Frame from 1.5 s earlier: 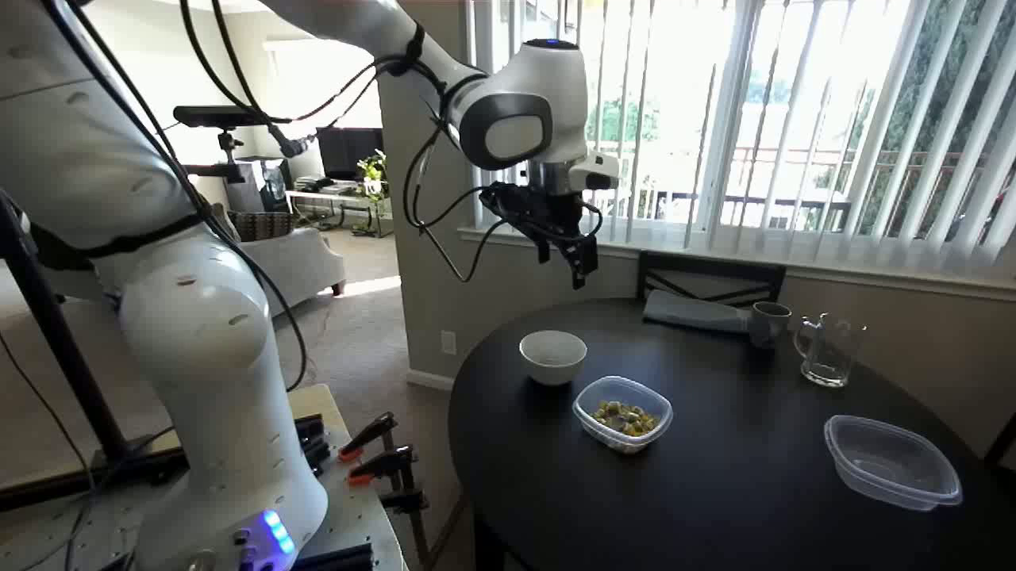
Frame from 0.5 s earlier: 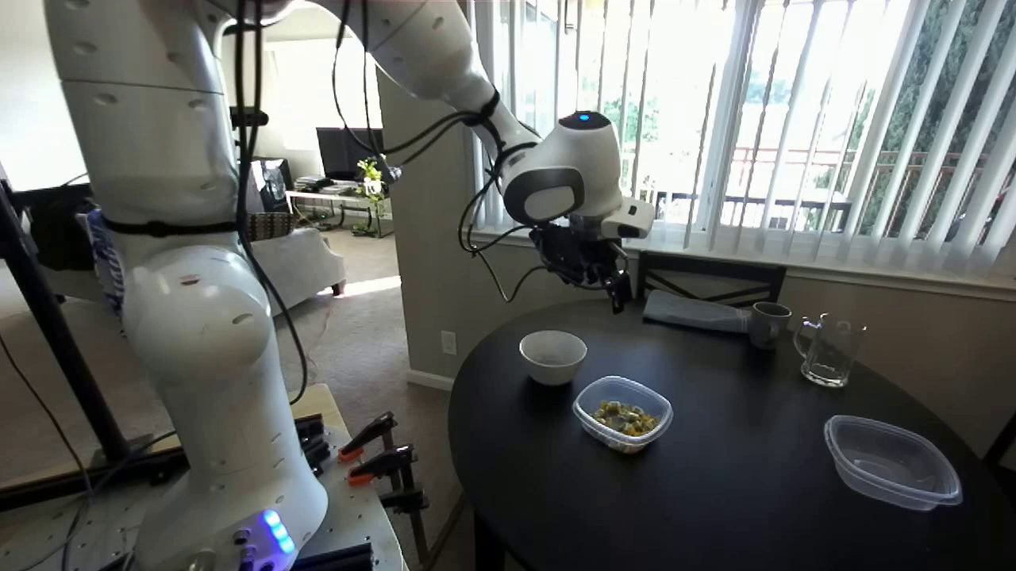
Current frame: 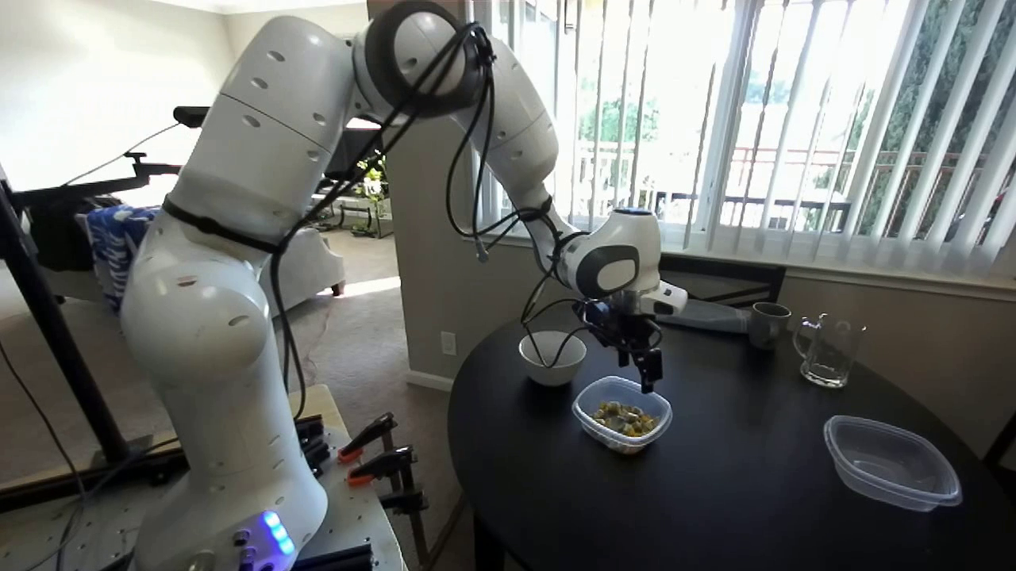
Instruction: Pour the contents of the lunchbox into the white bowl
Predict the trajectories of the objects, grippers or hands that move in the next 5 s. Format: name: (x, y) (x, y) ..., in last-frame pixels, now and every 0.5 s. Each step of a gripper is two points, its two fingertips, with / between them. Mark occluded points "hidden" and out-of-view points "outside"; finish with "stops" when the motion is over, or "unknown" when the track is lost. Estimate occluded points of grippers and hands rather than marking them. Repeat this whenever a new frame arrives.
clear plastic lunchbox: (622, 416) (622, 416) (622, 416) (622, 416) (622, 416) (622, 416) (622, 416) (622, 416) (622, 416) (628, 403) (624, 382)
pile of wrapped candies: (624, 422) (624, 422) (624, 422) (624, 422) (624, 422) (624, 422) (624, 422) (624, 422) (624, 422) (626, 409) (622, 391)
gripper: (646, 391)/(624, 366) (647, 388)/(626, 364) (652, 395)/(627, 373) (638, 414)/(606, 398) (601, 409)/(563, 402) (598, 396)/(559, 389) (590, 399)/(550, 391) (599, 400)/(561, 392) (589, 405)/(570, 401) (589, 397)/(585, 396) (601, 371)/(599, 370)

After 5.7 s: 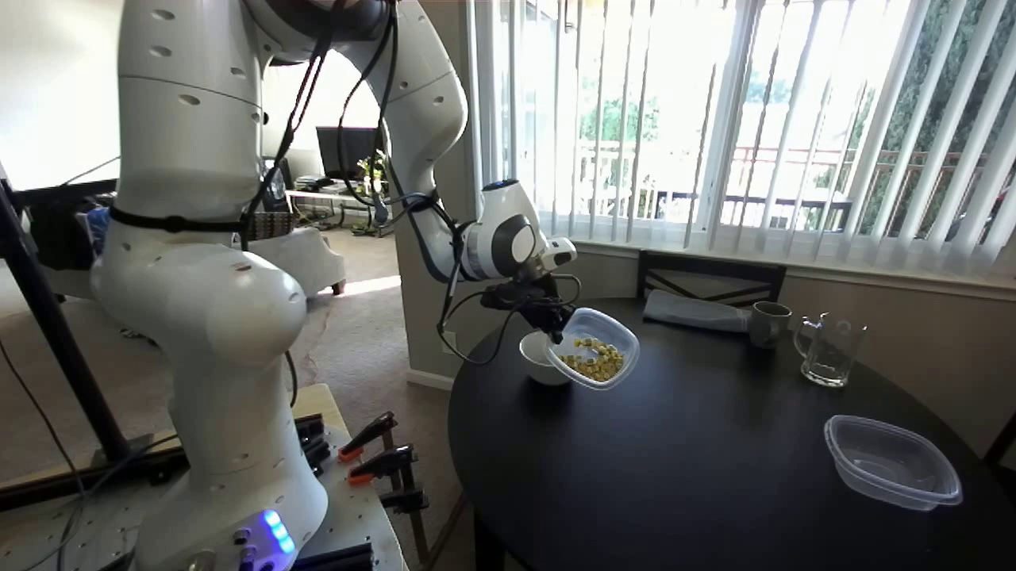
clear plastic lunchbox: (594, 349) (548, 328) (521, 310) (534, 305) (529, 311) (521, 311) (514, 307) (511, 296) stops
pile of wrapped candies: (594, 360) (549, 338) (521, 317) (535, 310) (531, 316) (522, 317) (516, 313) (519, 310) stops
gripper: (559, 342)/(556, 342) (498, 328)/(495, 328) (494, 303)/(492, 303) (511, 290)/(508, 289) (508, 287)/(506, 285) (501, 286)/(499, 284) (497, 280)/(495, 278) (499, 267)/(497, 265) stops

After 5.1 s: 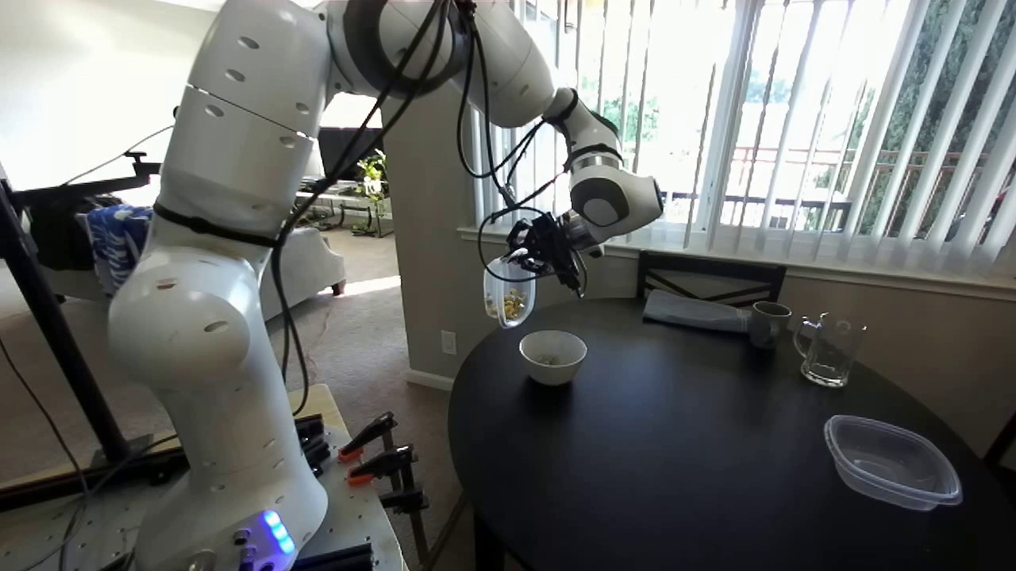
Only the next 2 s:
pile of wrapped candies: (513, 305) (514, 305) (529, 328) (547, 360) (549, 365)
yellow wrapped candy: hidden hidden (521, 377) (512, 477) (513, 477)

